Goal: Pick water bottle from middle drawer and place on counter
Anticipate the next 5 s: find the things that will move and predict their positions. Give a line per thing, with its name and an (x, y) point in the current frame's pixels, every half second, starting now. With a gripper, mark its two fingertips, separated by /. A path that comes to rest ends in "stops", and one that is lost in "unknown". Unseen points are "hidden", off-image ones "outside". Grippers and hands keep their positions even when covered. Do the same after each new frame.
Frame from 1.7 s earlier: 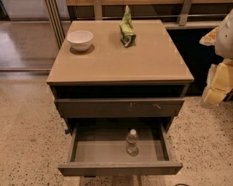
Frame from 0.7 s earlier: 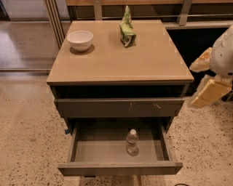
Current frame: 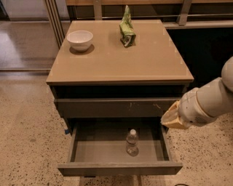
robot gripper with yellow fingers: (161, 120)/(161, 123) (160, 124)/(160, 128) (158, 129)/(158, 132) (156, 134)/(156, 137) (153, 137)/(153, 140) (150, 141)/(150, 143) (150, 139)/(149, 149) (150, 134)/(147, 155) (149, 129)/(143, 158) (144, 127)/(135, 156) (139, 126)/(130, 154)

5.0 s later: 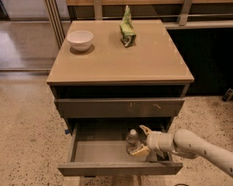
clear plastic water bottle: (132, 142) (132, 143) (131, 143) (131, 143) (133, 138) (135, 129) (135, 124) (134, 114) (133, 92) (133, 73) (133, 55)
robot gripper with yellow fingers: (139, 126)/(130, 154) (132, 128)/(126, 149) (129, 132)/(125, 146) (130, 132)/(125, 146) (131, 126)/(126, 141) (133, 117)/(128, 132) (133, 112)/(128, 128) (132, 101)/(127, 117) (130, 77)/(125, 94) (130, 58)/(124, 76) (129, 40)/(123, 58)

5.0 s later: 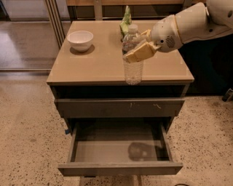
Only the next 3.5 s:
clear plastic water bottle: (133, 55) (132, 48) (132, 40) (132, 45) (133, 50) (134, 53) stops
robot gripper with yellow fingers: (129, 40)/(123, 58) (128, 33)/(123, 50) (128, 26)/(123, 42) (129, 31)/(124, 47) (130, 36)/(125, 51) (130, 39)/(125, 54) stops

